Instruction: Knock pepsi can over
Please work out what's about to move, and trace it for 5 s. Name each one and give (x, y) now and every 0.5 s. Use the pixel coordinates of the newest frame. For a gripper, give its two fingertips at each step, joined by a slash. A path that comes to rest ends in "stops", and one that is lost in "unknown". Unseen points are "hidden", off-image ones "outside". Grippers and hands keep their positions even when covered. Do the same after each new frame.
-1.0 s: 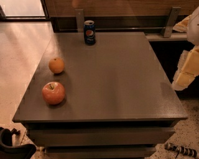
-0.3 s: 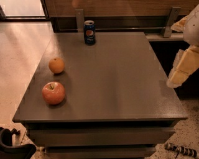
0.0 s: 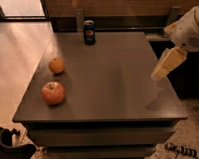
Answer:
blue Pepsi can: (90, 33) (90, 33) (90, 33) (90, 33) (90, 33) (90, 33) (90, 33) (90, 33) (90, 33) (88, 33) (85, 34)
white robot gripper with yellowish fingers: (154, 77)/(165, 29) (135, 60)/(155, 22) (122, 39)/(149, 8) (115, 30)/(146, 1) (115, 28)/(147, 0) (103, 31)/(134, 7) (90, 35)/(118, 17) (82, 36)/(108, 20) (76, 37)/(100, 22) (75, 37)/(94, 24) (77, 33)/(87, 27)

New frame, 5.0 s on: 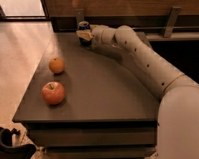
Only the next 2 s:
blue Pepsi can: (85, 34) (83, 34) (82, 34) (80, 33) (78, 28)
white robot gripper with yellowish fingers: (77, 33)/(87, 27) (76, 33)/(85, 27) (75, 33)/(84, 27) (73, 31)/(82, 26) (70, 27)/(80, 20)

